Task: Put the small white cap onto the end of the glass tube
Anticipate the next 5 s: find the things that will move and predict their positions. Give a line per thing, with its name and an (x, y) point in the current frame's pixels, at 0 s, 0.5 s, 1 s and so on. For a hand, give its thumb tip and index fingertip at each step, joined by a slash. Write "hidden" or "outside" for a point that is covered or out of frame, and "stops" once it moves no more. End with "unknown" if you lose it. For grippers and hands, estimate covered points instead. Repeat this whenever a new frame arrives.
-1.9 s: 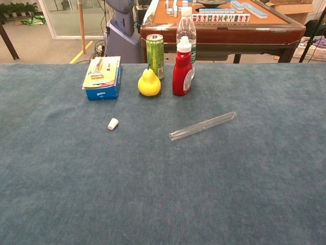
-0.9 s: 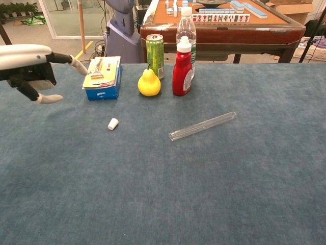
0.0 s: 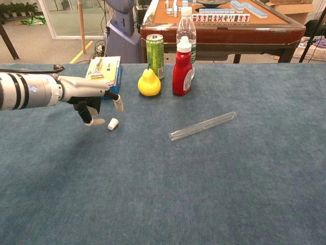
small white cap: (113, 124) (113, 124) (110, 125) (102, 128) (96, 132) (92, 134) stops
left robot hand: (104, 121)/(121, 111) (105, 128)/(120, 121) (100, 131)/(116, 123) (91, 134)/(108, 125) (81, 138)/(100, 128) (73, 139)/(93, 129) (76, 132)/(97, 121) (86, 130)/(101, 120) (90, 133)/(98, 126) (91, 134)/(97, 128) (92, 133)/(96, 128)

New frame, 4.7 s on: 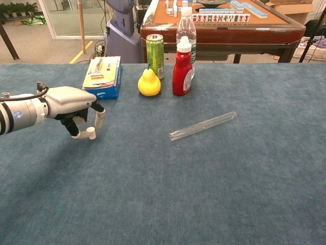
small white cap: (91, 133) (91, 132) (88, 126) (78, 110) (69, 103) (66, 104) (65, 107) (65, 109) (65, 110) (64, 110) (64, 90)
clear glass test tube: (203, 126) (203, 126) (203, 126) (203, 126) (203, 126) (203, 126) (203, 126) (203, 126) (202, 126) (201, 126) (194, 109)
left robot hand: (92, 133)/(97, 128) (91, 133)/(95, 128) (88, 127)/(91, 122) (78, 111)/(81, 106) (69, 105)/(73, 99) (67, 106)/(71, 100) (65, 108)/(69, 103) (66, 110)/(69, 105) (65, 111)/(68, 105) (64, 111)/(68, 106) (64, 90)/(67, 85)
right robot hand: outside outside outside (308, 94)/(295, 71) (233, 105)/(215, 87) (210, 118)/(196, 104) (203, 127)/(192, 117) (202, 129)/(195, 123) (201, 130)/(195, 125) (199, 130)/(195, 125) (194, 112)/(190, 106)

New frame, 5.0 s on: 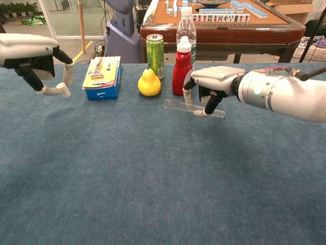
small white cap: (64, 90) (83, 35) (111, 18) (128, 18) (139, 22) (141, 25) (139, 28) (139, 30) (145, 50) (151, 97) (152, 133)
clear glass test tube: (194, 109) (182, 75) (165, 64) (158, 63) (156, 65) (155, 65) (155, 65) (154, 63) (169, 71) (182, 95) (186, 116)
left robot hand: (64, 90)/(67, 85) (80, 35)/(85, 28) (109, 19)/(113, 11) (126, 19)/(131, 10) (137, 23)/(142, 14) (139, 27)/(144, 18) (138, 30)/(143, 21) (141, 35)/(145, 26) (129, 37)/(138, 6) (103, 45)/(121, 2) (82, 54)/(107, 8)
right robot hand: (194, 112)/(190, 106) (184, 80)/(179, 73) (166, 70)/(164, 62) (160, 70)/(157, 62) (156, 70)/(154, 63) (155, 70)/(153, 63) (155, 70)/(152, 63) (154, 69)/(151, 62) (171, 75)/(166, 69) (181, 99)/(177, 93) (183, 120)/(179, 115)

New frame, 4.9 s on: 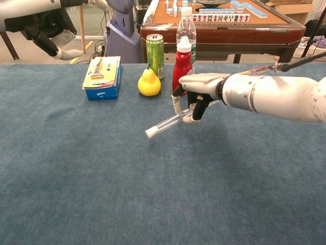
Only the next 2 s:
small white cap: (152, 132) (151, 136) (153, 140) stops
clear glass test tube: (186, 115) (185, 122) (188, 129) stops
left robot hand: (83, 53)/(107, 7) (78, 59)/(103, 13) (63, 61)/(84, 18) (13, 71)/(30, 28) outside
right robot hand: (183, 119)/(179, 114) (182, 127)/(178, 121) (196, 116)/(184, 97) (280, 89)/(267, 71) outside

